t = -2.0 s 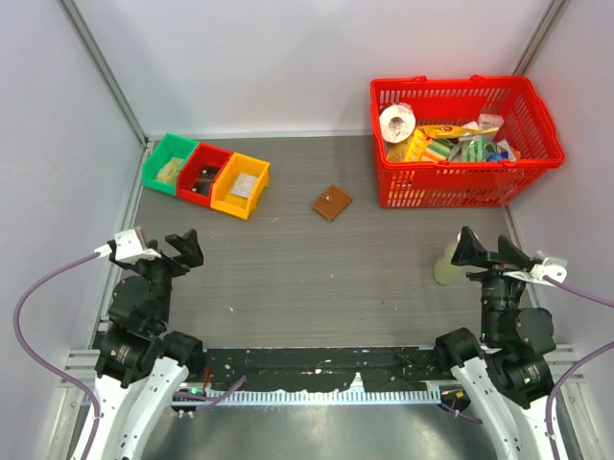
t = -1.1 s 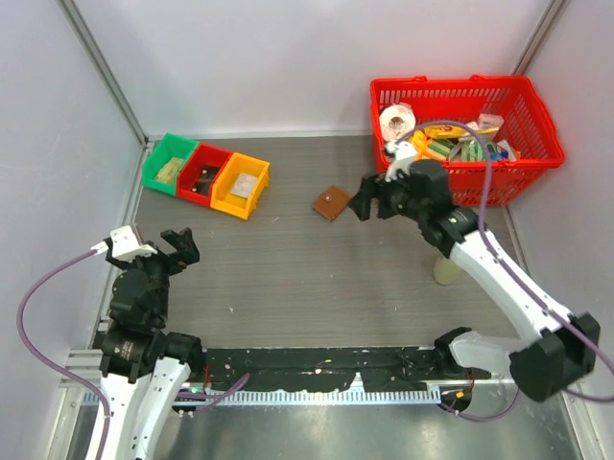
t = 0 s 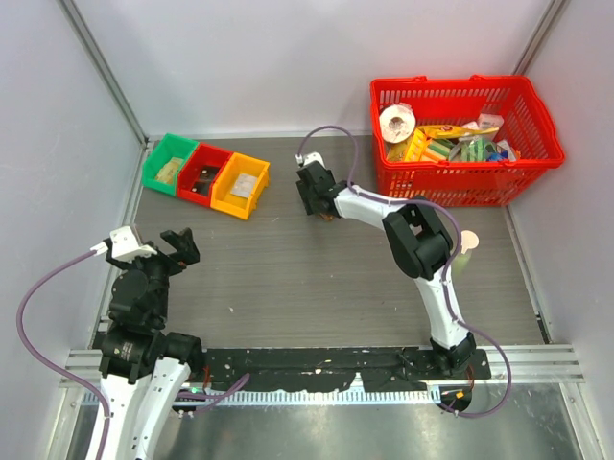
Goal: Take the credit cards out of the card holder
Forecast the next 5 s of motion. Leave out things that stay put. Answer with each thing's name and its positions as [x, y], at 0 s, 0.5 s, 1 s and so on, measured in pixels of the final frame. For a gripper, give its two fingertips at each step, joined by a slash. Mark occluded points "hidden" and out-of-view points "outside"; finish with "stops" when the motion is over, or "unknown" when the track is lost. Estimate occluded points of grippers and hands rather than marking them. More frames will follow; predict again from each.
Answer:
brown leather card holder: [329, 202] hidden [322, 282] [322, 282] [322, 282] [321, 281] [320, 278] [322, 275] [322, 276] [322, 282] [323, 283]
robot's left gripper: [153, 240]/[189, 227] [164, 237]/[200, 228] [198, 229]/[230, 223] [249, 251]/[277, 250] [267, 266]/[290, 266] [289, 283]/[303, 283] [305, 279]/[309, 279] [308, 277]/[311, 276] [305, 277]/[313, 276] [310, 272]/[327, 272] [313, 277]/[326, 279]
robot's right gripper: [312, 207]/[328, 201] [302, 263]/[316, 252] [318, 272]/[346, 266] [330, 282]/[346, 283] [322, 282]/[338, 283] [320, 282]/[335, 282] [321, 282]/[333, 283] [325, 276]/[335, 278] [331, 277]/[331, 277] [332, 283]/[332, 283] [332, 284]/[332, 284]

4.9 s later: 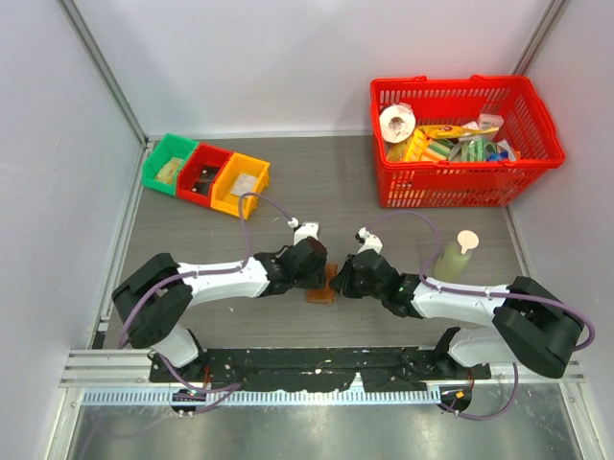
robot's left gripper: [311, 278]/[325, 279] [321, 279]/[324, 280] [309, 276]/[310, 276] [289, 286]/[289, 286] [288, 289]/[288, 289] [288, 288]/[289, 288] [287, 290]/[288, 290] [279, 283]/[279, 283] [268, 267]/[289, 263] [269, 267]/[291, 264] [280, 281]/[286, 280]
robot's right gripper: [332, 284]/[332, 284] [335, 285]/[335, 285] [335, 284]/[335, 284] [329, 273]/[348, 272] [303, 287]/[331, 275] [310, 286]/[336, 275] [327, 268]/[342, 264] [358, 281]/[366, 280] [346, 271]/[364, 267] [304, 250]/[333, 241] [314, 261]/[335, 252]

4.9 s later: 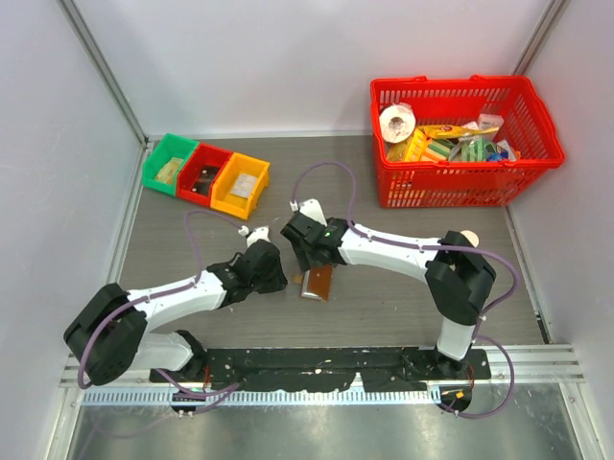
brown leather card holder: [317, 281] [327, 285] [338, 289] [341, 290] [327, 279] [325, 272] [327, 272] [321, 272] [320, 273] [316, 277] [314, 279]
robot's left gripper: [278, 282]/[286, 281] [284, 280]/[293, 278] [311, 271]/[333, 271] [325, 274]/[325, 274] [304, 265]/[305, 265] [299, 263]/[299, 263] [295, 262]/[296, 262] [292, 264]/[292, 264] [292, 264]/[292, 263] [277, 280]/[277, 280] [266, 280]/[282, 277]
robot's right gripper: [311, 261]/[334, 252] [347, 266]/[356, 264] [346, 265]/[358, 263] [345, 264]/[359, 262] [318, 260]/[346, 255] [316, 258]/[340, 255] [339, 273]/[352, 272] [334, 261]/[352, 259] [315, 257]/[320, 256] [327, 274]/[331, 273] [325, 274]/[330, 273]

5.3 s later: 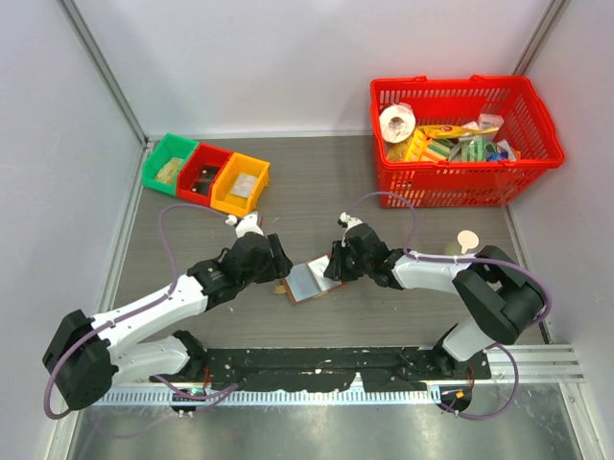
robot's left gripper: [273, 267]/[291, 264] [288, 271]/[296, 269] [290, 274]/[300, 271] [286, 279]/[299, 275] [290, 277]/[300, 274] [296, 271]/[306, 269] [297, 272]/[307, 269] [296, 274]/[307, 270] [296, 274]/[308, 270] [297, 276]/[309, 272] [304, 274]/[315, 270]

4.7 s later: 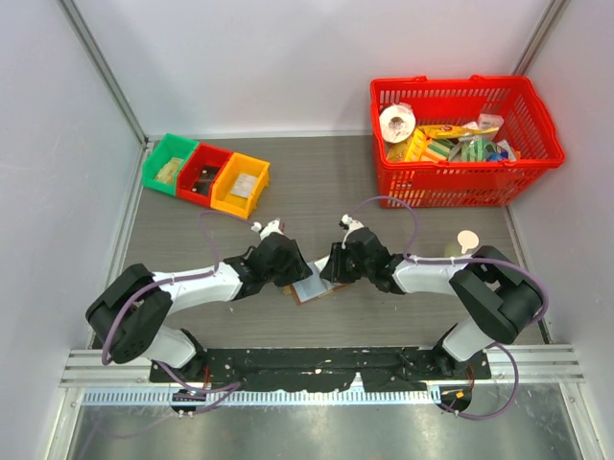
robot's left gripper: [300, 276]/[312, 272] [309, 269]/[320, 265] [321, 263]/[331, 259] [335, 265]/[346, 262] [347, 266]/[357, 262] [298, 249]/[314, 245] [286, 267]/[301, 265] [291, 269]/[292, 269] [288, 278]/[289, 278] [289, 279]/[290, 279] [286, 283]/[287, 283]
robot's right gripper: [321, 275]/[326, 275] [321, 275]/[327, 275] [320, 277]/[335, 276] [335, 271]/[351, 272] [354, 268]/[366, 269] [326, 259]/[333, 259] [327, 277]/[334, 277] [318, 272]/[334, 271] [303, 280]/[324, 275] [306, 281]/[327, 274] [313, 277]/[334, 270]

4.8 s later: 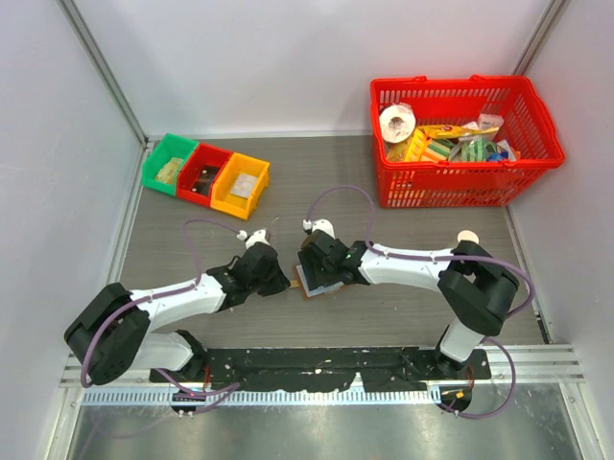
robot's left gripper: [287, 283]/[287, 282] [287, 283]/[287, 283] [287, 284]/[287, 283] [287, 284]/[288, 284] [287, 283]/[289, 283] [280, 261]/[297, 256] [324, 255]/[330, 253] [322, 271]/[327, 269] [318, 267]/[331, 261] [316, 265]/[333, 255] [319, 263]/[329, 255]
robot's right gripper: [311, 281]/[332, 273] [318, 271]/[339, 265] [314, 275]/[340, 266] [317, 272]/[344, 261] [306, 285]/[325, 274] [322, 268]/[333, 264] [341, 266]/[344, 265] [340, 268]/[343, 268] stops

